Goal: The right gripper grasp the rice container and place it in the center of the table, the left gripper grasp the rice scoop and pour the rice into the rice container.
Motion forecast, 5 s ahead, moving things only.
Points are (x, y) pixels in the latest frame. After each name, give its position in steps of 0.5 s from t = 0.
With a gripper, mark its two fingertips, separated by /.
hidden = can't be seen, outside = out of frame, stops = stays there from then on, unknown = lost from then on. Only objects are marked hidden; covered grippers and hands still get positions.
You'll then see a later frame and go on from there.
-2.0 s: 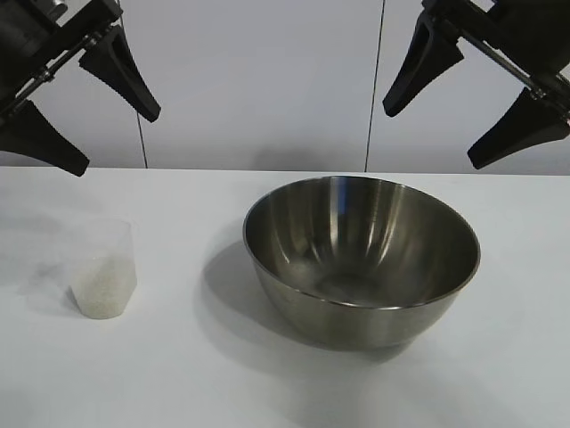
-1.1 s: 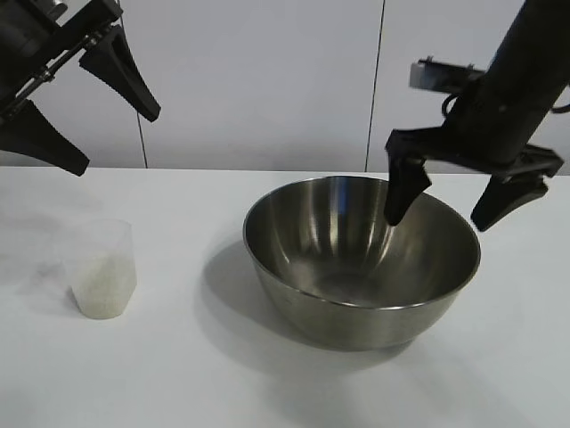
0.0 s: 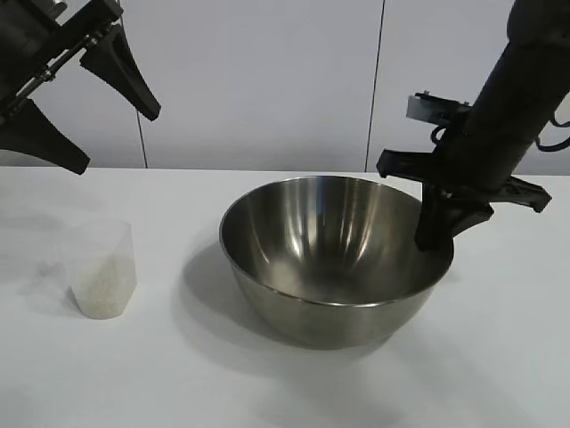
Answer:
stainless steel bowl: (337, 261) (338, 259) (323, 255) (285, 255) (265, 289) stops
robot's right gripper: (422, 251)/(423, 251) (427, 247)/(428, 248) (414, 251)/(415, 251) (388, 241)/(389, 241) (364, 267)/(364, 268) (337, 239)/(382, 248) (449, 132)/(500, 135) outside outside stops

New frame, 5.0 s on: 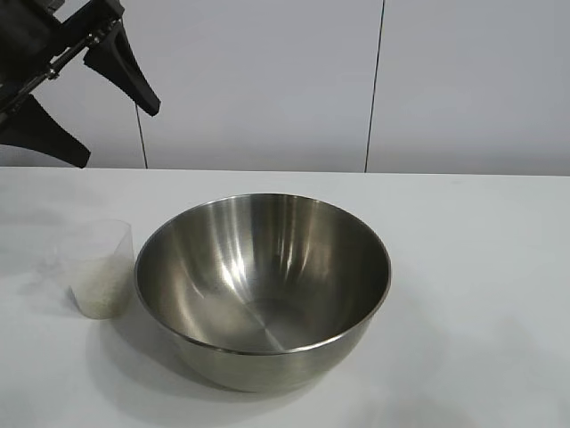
robot's left gripper: (95, 164)/(141, 131) (95, 164)/(141, 131) (95, 164)/(141, 131) (95, 164)/(141, 131) (91, 105)/(136, 80) (38, 23)/(87, 34) outside/(7, 210) outside/(11, 317) outside/(26, 320) outside/(33, 309) outside/(36, 296)

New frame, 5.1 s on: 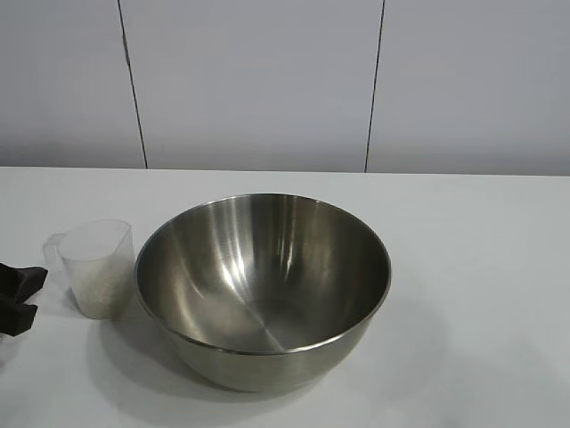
clear plastic rice scoop: (96, 268) (93, 268) (88, 266) (88, 265) (86, 268) (86, 271) (99, 198) (114, 115) (213, 122) (252, 175) (267, 173)
robot's left gripper: outside/(37, 296) (13, 308)/(47, 325) (17, 266)/(50, 280) (28, 257)/(59, 271) (53, 261)/(61, 265) (65, 265)/(66, 265) (63, 204)/(64, 204) (100, 88)/(101, 88) (218, 71)/(219, 72) (291, 136)/(291, 137) (326, 137)/(325, 138)

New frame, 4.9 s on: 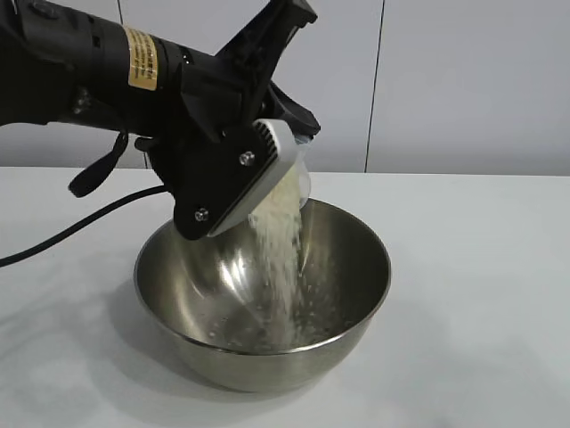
clear plastic rice scoop: (265, 171) (270, 177) (281, 174) (312, 178) (320, 124) (188, 37) (70, 108) (76, 181) (83, 254) (83, 268) (82, 276)
robot's left gripper: (321, 132)/(321, 133) (337, 149)/(336, 150) (353, 137)/(352, 138) (366, 127)/(365, 128) (337, 50)/(337, 51) outside (2, 109)/(3, 109) (40, 236)/(41, 237) (56, 252)/(57, 252) (55, 262)/(60, 263) (35, 285)/(57, 288)

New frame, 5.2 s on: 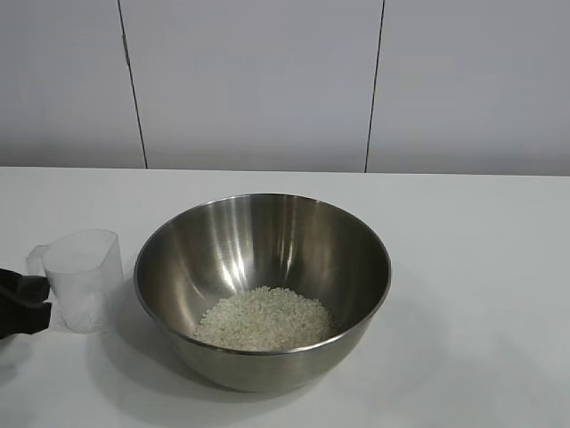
robot's left gripper: (22, 302)/(48, 307) outside/(13, 365) outside outside/(25, 152) outside stops

